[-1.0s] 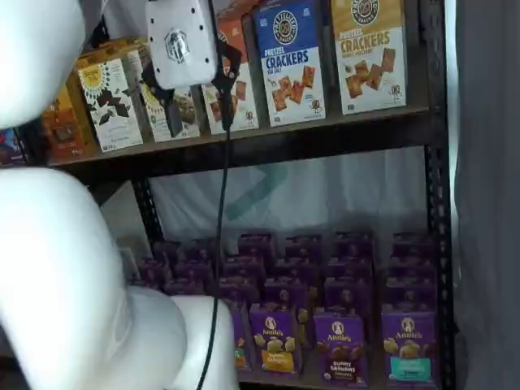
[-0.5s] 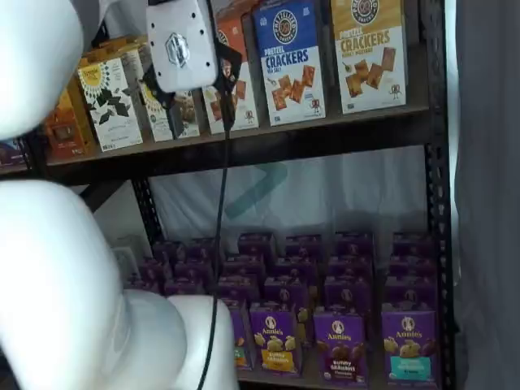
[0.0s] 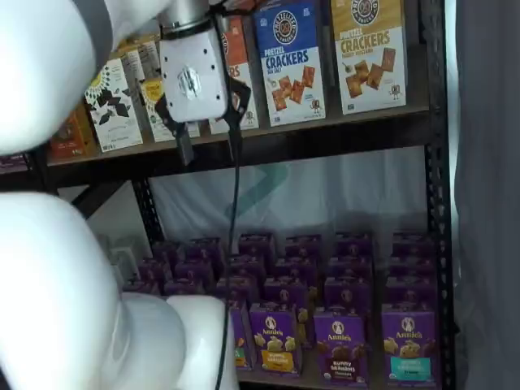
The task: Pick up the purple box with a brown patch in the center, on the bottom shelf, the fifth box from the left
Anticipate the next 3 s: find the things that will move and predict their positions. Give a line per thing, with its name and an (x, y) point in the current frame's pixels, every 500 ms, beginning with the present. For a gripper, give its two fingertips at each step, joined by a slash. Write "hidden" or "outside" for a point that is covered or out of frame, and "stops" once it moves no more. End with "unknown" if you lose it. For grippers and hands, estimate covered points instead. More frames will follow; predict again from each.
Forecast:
gripper: (189, 157)/(234, 153) (198, 206)/(242, 205) (217, 257)/(258, 258) (237, 300)/(277, 301) (253, 326)/(291, 327) (261, 342)/(298, 344) (265, 353)/(301, 354)

